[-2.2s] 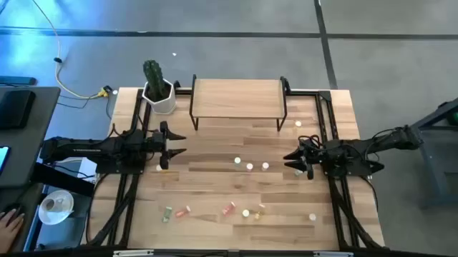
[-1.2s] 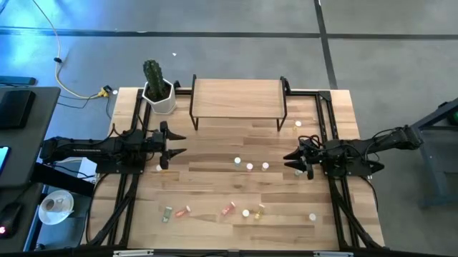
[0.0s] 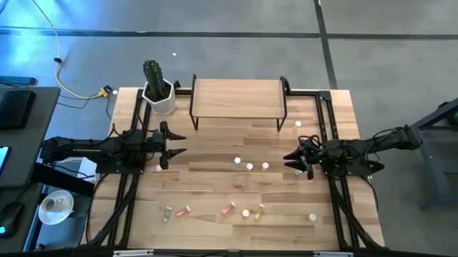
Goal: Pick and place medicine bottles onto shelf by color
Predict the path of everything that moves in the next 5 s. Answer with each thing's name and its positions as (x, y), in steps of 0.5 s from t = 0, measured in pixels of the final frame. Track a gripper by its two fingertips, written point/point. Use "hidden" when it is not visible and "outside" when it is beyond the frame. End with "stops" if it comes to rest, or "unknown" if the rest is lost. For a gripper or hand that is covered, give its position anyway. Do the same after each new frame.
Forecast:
robot's left gripper: (187, 139)/(187, 150) (187, 139)/(187, 150) (187, 139)/(187, 150) (187, 139)/(187, 150) (187, 139)/(187, 150) (187, 139)/(187, 149) (186, 137)/(186, 148) (185, 133)/(185, 144) (179, 138)/(179, 147) (161, 151)/(165, 159) (157, 157)/(163, 163)

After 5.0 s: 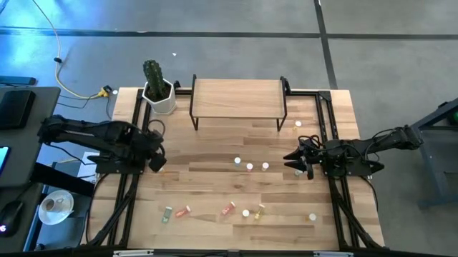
orange medicine bottle: (160, 169) hidden hidden hidden hidden hidden hidden hidden hidden (196, 90) (198, 66)
robot's left gripper: (157, 157)/(163, 163) (158, 160)/(161, 170) (157, 162)/(159, 172) (157, 161)/(161, 171) (159, 163)/(162, 172) (158, 164)/(161, 173) (159, 166)/(161, 171) (160, 166)/(162, 170) (185, 134)/(186, 140) (189, 79)/(193, 84) (198, 62)/(201, 67)

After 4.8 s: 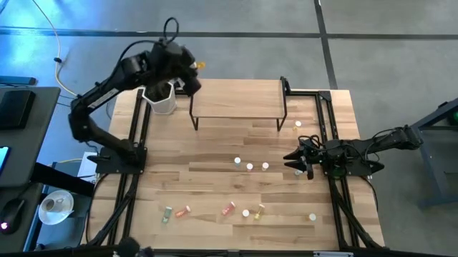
orange medicine bottle: (198, 66) hidden hidden hidden hidden hidden hidden (204, 84) stops
robot's left gripper: (193, 63)/(197, 68) (202, 71)/(206, 76) (200, 82)/(203, 86) (199, 82)/(202, 86) (199, 81)/(203, 87) (199, 80)/(203, 86) (197, 73)/(201, 79) (202, 93)/(206, 99) (207, 116)/(209, 123) (211, 138)/(212, 144) (214, 136)/(214, 143)
robot's right gripper: (284, 164)/(283, 159) (284, 164)/(283, 159) (284, 164)/(283, 159) (284, 164)/(283, 159) (284, 164)/(283, 159) (284, 164)/(283, 159) (284, 164)/(283, 159) (284, 164)/(283, 159) (284, 164)/(283, 158) (283, 152)/(283, 147) (289, 138)/(289, 132)

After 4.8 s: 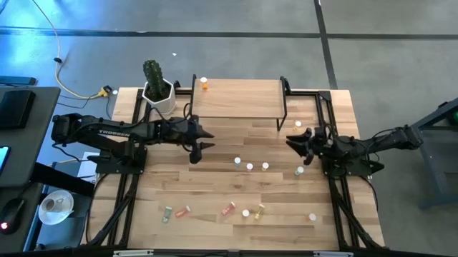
pink medicine bottle: (250, 168) (250, 168) (250, 168) (250, 168) (250, 168) (250, 168) (250, 168) (253, 152) (259, 126) (280, 77) hidden
robot's right gripper: (285, 141)/(286, 137) (285, 137)/(287, 127) (266, 154)/(267, 144) (255, 163)/(256, 153) (250, 170)/(250, 161) (248, 171)/(249, 162) (248, 171)/(248, 165) (249, 169)/(248, 164) (256, 126)/(257, 121) (277, 77)/(281, 73) (276, 77)/(279, 74)

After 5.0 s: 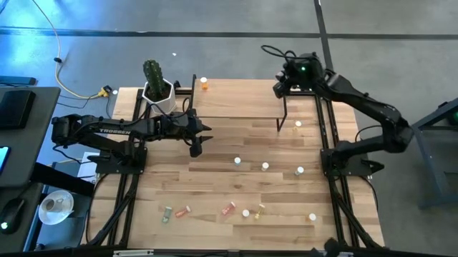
robot's left gripper: (212, 130)/(213, 137) (212, 130)/(213, 137) (212, 130)/(213, 137) (211, 130)/(213, 137) (211, 130)/(212, 137) (211, 131)/(212, 137) (211, 131)/(212, 137) (210, 129)/(212, 137) (218, 140)/(219, 149) (228, 151)/(230, 161) (237, 157)/(239, 166)
robot's right gripper: (276, 77)/(279, 74) (269, 87)/(272, 84) (271, 88)/(275, 85) (271, 89)/(275, 86) (271, 89)/(275, 86) (271, 89)/(277, 84) (271, 87)/(277, 82) (273, 79)/(279, 74) (275, 72)/(281, 67) stops

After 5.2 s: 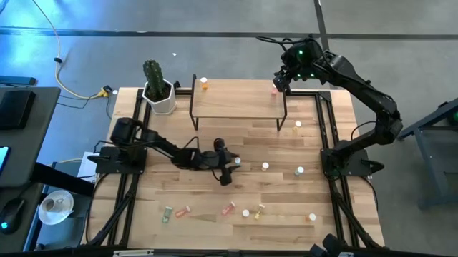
light blue medicine bottle: (237, 162) (237, 161) (237, 161) (237, 148) (226, 104) (221, 87) stops
robot's left gripper: (239, 157)/(241, 166) (237, 156)/(239, 163) (238, 157)/(239, 162) (240, 146)/(241, 151) (227, 95)/(230, 100) (221, 81)/(225, 84) stops

